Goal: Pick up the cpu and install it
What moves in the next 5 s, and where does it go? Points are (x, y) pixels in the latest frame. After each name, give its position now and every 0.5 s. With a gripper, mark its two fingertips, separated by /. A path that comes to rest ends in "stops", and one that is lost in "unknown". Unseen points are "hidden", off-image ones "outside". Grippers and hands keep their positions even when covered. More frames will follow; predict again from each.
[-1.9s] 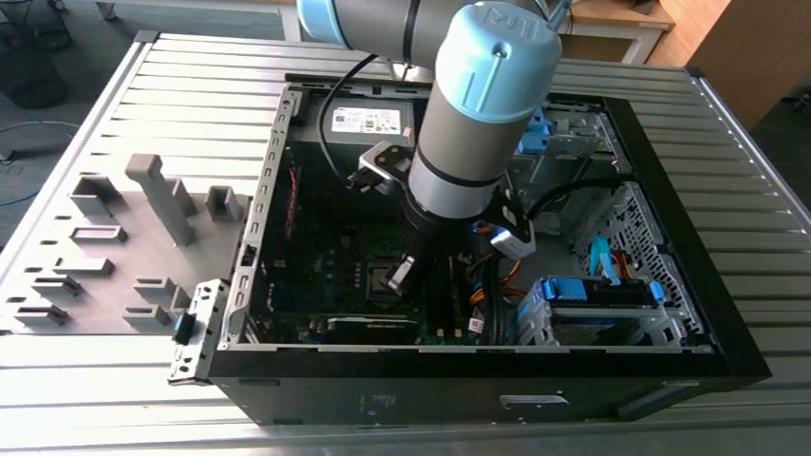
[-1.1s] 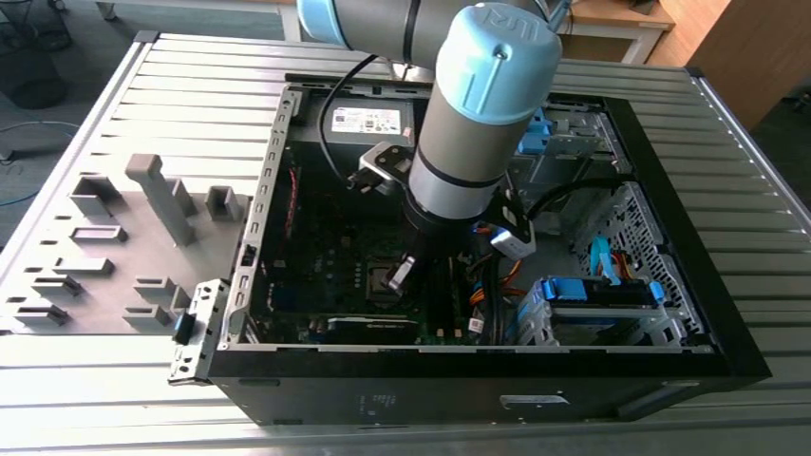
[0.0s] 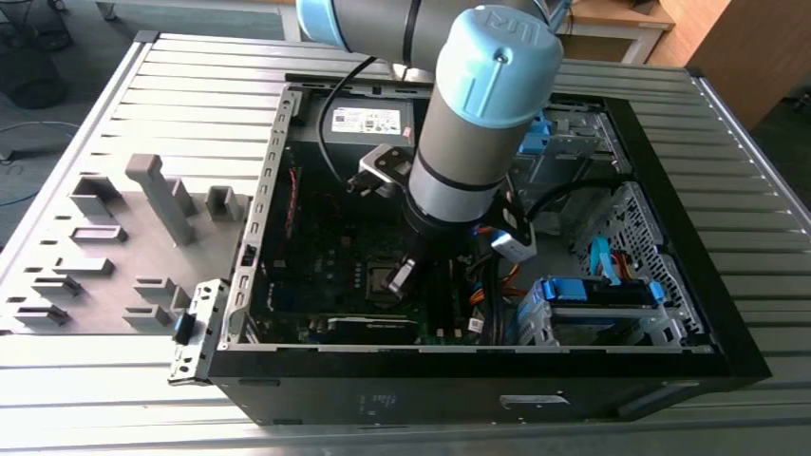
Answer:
gripper: (413, 294)/(412, 294) (412, 295)/(412, 296) (411, 296)/(410, 297) (411, 294)/(411, 294) (412, 287)/(412, 287) (414, 278)/(414, 278) (416, 270)/(416, 270) (415, 270)/(415, 270) (411, 269)/(410, 269) (407, 267)/(407, 267) (402, 264)/(401, 265)

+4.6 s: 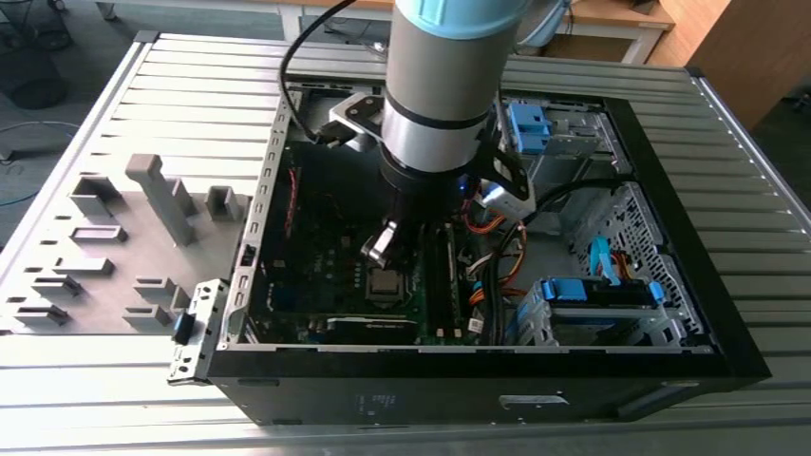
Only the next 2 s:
gripper: (406, 266)/(406, 267) (401, 264)/(401, 264) (402, 260)/(402, 260) (404, 254)/(403, 255) (404, 250)/(404, 250)

